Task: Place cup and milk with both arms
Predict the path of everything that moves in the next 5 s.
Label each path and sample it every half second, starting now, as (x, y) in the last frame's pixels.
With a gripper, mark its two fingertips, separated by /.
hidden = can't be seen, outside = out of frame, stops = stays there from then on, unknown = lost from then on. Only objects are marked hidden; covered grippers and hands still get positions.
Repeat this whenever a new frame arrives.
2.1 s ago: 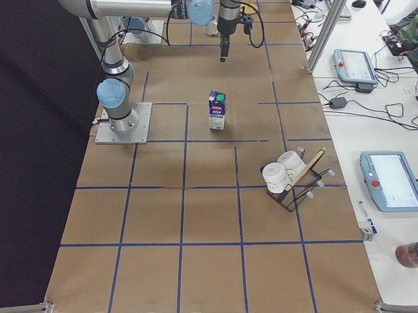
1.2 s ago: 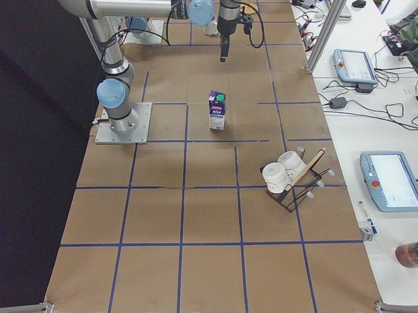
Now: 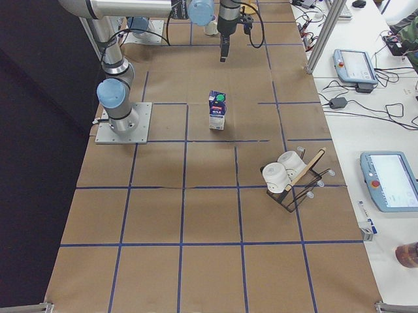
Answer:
white mug: (211, 27) (211, 27) (211, 27) (211, 27) (211, 26) (213, 25) (226, 28) (243, 36) (257, 50) (260, 55) (258, 57)
robot's left gripper: outside outside/(209, 2) (212, 6)/(210, 13) (211, 11)/(210, 18) (211, 15)/(210, 21) (214, 17)/(214, 18) (228, 17)/(228, 17) (246, 30)/(246, 30) (259, 44)/(259, 44) (256, 49)/(256, 49) (254, 50)/(254, 51)

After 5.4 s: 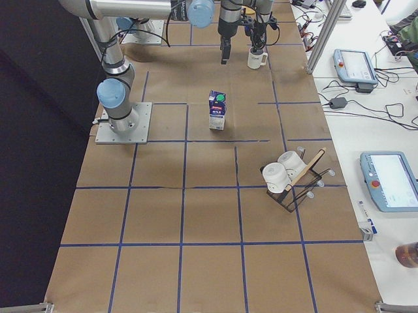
blue and white milk carton: (217, 110) (217, 110) (217, 110) (217, 110) (217, 110) (217, 110) (221, 107) (227, 101) (241, 87) (254, 71) (261, 62)
robot's left gripper: (253, 48)/(255, 50) (248, 19)/(252, 27) outside outside outside outside stops
robot's right gripper: (223, 51)/(223, 64) (221, 61)/(222, 75) (218, 76)/(218, 91) (218, 84)/(216, 98) (221, 92)/(219, 106) (220, 95)/(219, 109) (220, 99)/(219, 107) (228, 91)/(227, 100) (242, 76)/(243, 85) (261, 52)/(264, 60) (267, 44)/(270, 50)

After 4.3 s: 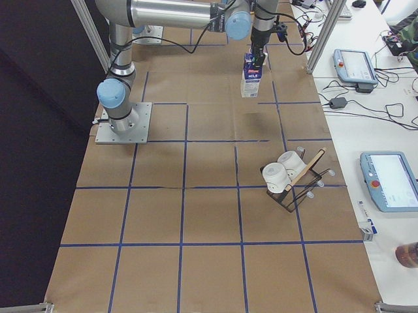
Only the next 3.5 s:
blue and white milk carton: (251, 76) (258, 66) (264, 58) (262, 59) stops
robot's right gripper: (254, 62)/(256, 70) (266, 45)/(269, 52) (266, 45)/(269, 51) (264, 49)/(267, 56) (262, 43)/(266, 54) (249, 34)/(254, 45) (230, 40)/(234, 53) (209, 44)/(210, 58)

